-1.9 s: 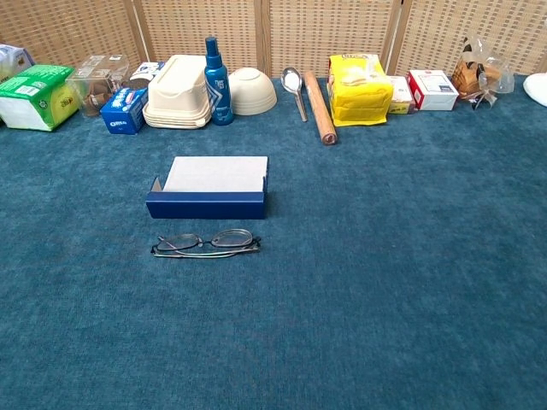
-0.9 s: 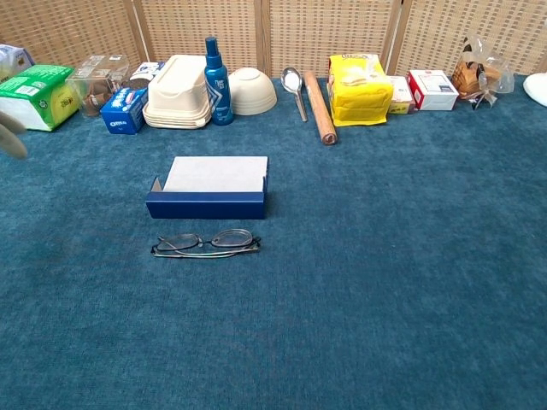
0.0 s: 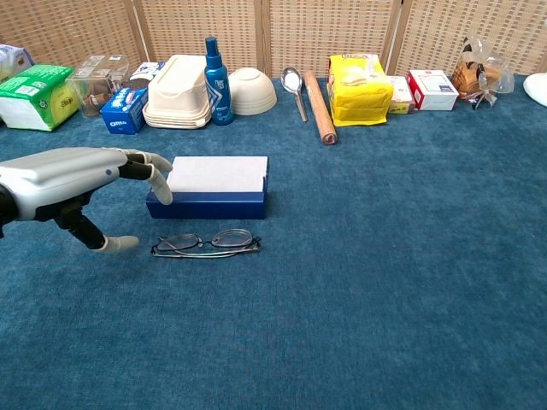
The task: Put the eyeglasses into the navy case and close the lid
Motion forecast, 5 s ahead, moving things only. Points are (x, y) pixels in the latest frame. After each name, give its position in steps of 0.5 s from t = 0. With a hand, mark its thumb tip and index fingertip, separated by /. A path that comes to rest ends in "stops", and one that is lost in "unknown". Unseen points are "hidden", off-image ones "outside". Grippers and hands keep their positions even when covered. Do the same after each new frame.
wire-frame eyeglasses: (206, 244) (206, 244) (206, 244) (206, 244) (206, 244) (206, 244) (205, 246) (201, 247) (194, 236) (180, 173) (186, 148)
left robot hand: (138, 242)/(168, 202) (165, 258)/(191, 226) (178, 261)/(201, 232) (185, 259)/(204, 234) (187, 258)/(204, 236) (190, 255)/(208, 236) (197, 253)/(204, 243) (195, 248)/(197, 245) (189, 233)/(191, 230) (181, 168)/(183, 163) (188, 142)/(189, 138)

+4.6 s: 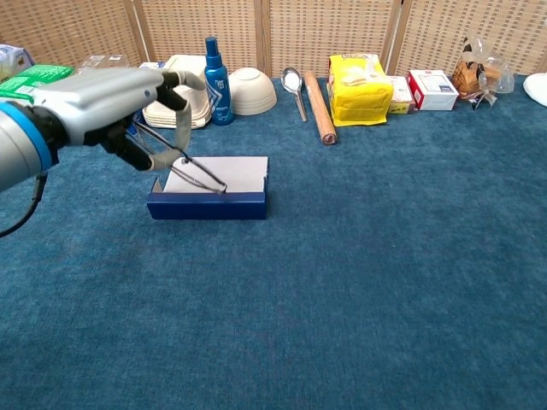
wire-frame eyeglasses: (177, 158) (189, 145) (199, 167) (208, 188) (210, 196) (210, 196) (210, 196) (210, 196) (214, 209) (220, 214) (220, 214)
navy eyeglass case: (210, 188) (210, 188) (210, 188) (210, 188) (210, 188) (210, 188) (210, 188) (210, 188) (211, 203) (215, 209) (215, 209)
left robot hand: (179, 153)/(181, 148) (191, 139)/(191, 135) (200, 161)/(202, 157) (202, 177)/(212, 168) (189, 167)/(204, 155) (178, 156)/(182, 147) (181, 174)/(180, 164) (183, 197)/(185, 184) (191, 225)/(197, 209) (213, 229)/(225, 216) (167, 178)/(194, 126)

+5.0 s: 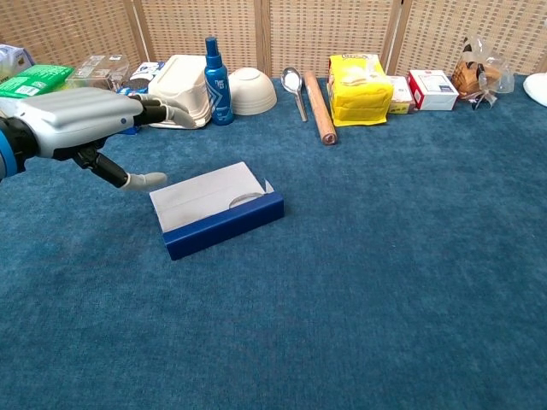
wire-frame eyeglasses: (220, 214) (220, 214) (221, 217) (229, 224) (232, 226) (232, 226) (230, 227) (223, 227) (195, 224) (159, 236) (140, 250)
navy eyeglass case: (215, 209) (215, 209) (215, 212) (216, 221) (216, 225) (216, 225) (213, 225) (205, 227) (168, 231) (135, 254) (117, 278)
left robot hand: (167, 178)/(194, 126) (166, 195)/(203, 137) (162, 214)/(203, 165) (190, 235)/(236, 176) (243, 227)/(285, 168) (296, 224)/(331, 175) (315, 229)/(344, 189) (314, 226)/(337, 191) (262, 208)/(285, 176) (203, 213)/(229, 180) (169, 218)/(202, 180)

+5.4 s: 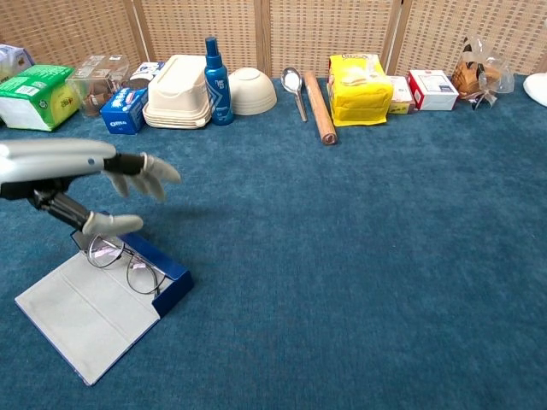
wire-frame eyeglasses: (126, 262) (126, 262) (126, 262) (126, 262) (136, 271) (152, 287) (161, 298) (162, 298) (162, 298) (161, 299) (158, 303)
navy eyeglass case: (103, 298) (103, 298) (103, 298) (103, 298) (114, 309) (132, 327) (143, 337) (144, 337) (144, 337) (143, 338) (138, 344)
left robot hand: (142, 223)/(179, 179) (82, 203)/(120, 146) (64, 209)/(98, 152) (78, 216)/(108, 161) (88, 233)/(124, 177) (98, 251)/(142, 193) (102, 245)/(146, 184) (128, 219)/(166, 170) (183, 239)/(221, 207) (211, 278)/(252, 244) (198, 301)/(241, 268)

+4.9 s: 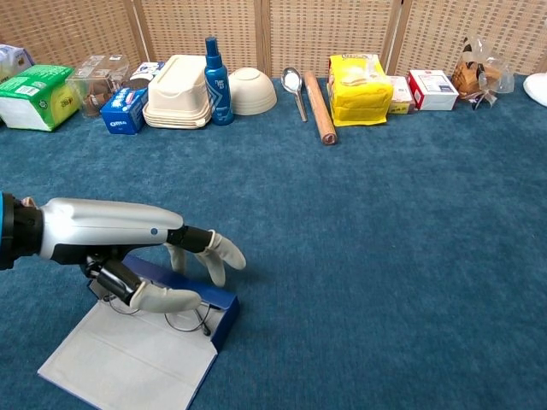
wire-frame eyeglasses: (160, 302) (150, 311) (143, 322) (132, 331) (119, 339) (105, 345) (103, 348) (100, 357) stops
navy eyeglass case: (140, 342) (130, 353) (122, 359) (113, 369) (106, 375) (97, 379) (97, 381) (97, 388) stops
left robot hand: (201, 300)/(244, 266) (187, 308)/(234, 274) (179, 321)/(229, 284) (164, 328)/(217, 290) (143, 331)/(198, 293) (114, 332)/(171, 294) (79, 326)/(137, 289) (62, 339)/(123, 302) (48, 302)/(109, 253) (17, 281)/(48, 215) (0, 319)/(12, 245)

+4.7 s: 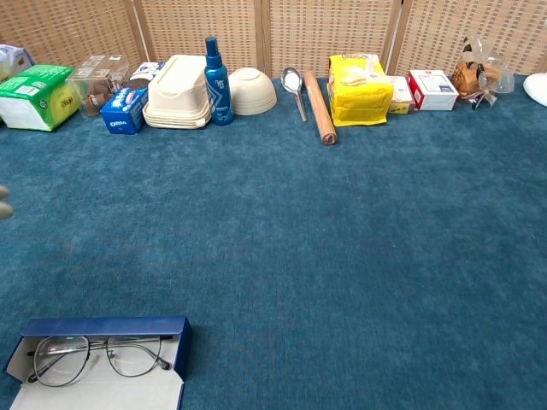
wire-frame eyeglasses: (99, 359) (99, 359) (99, 359) (99, 359) (99, 359) (99, 359) (99, 359) (101, 356) (112, 347) (117, 342) (118, 342)
navy eyeglass case: (97, 389) (97, 389) (97, 389) (97, 389) (97, 389) (97, 389) (97, 389) (100, 387) (111, 378) (117, 372) (118, 371)
left robot hand: (0, 286)/(12, 213) (0, 341)/(11, 266) (0, 391)/(20, 317) (0, 408)/(37, 353) (0, 408)/(53, 367) (13, 408)/(64, 377) (22, 408)/(73, 380) (33, 408)/(83, 379) (43, 408)/(92, 368) (44, 408)/(94, 345) (46, 408)/(104, 331)

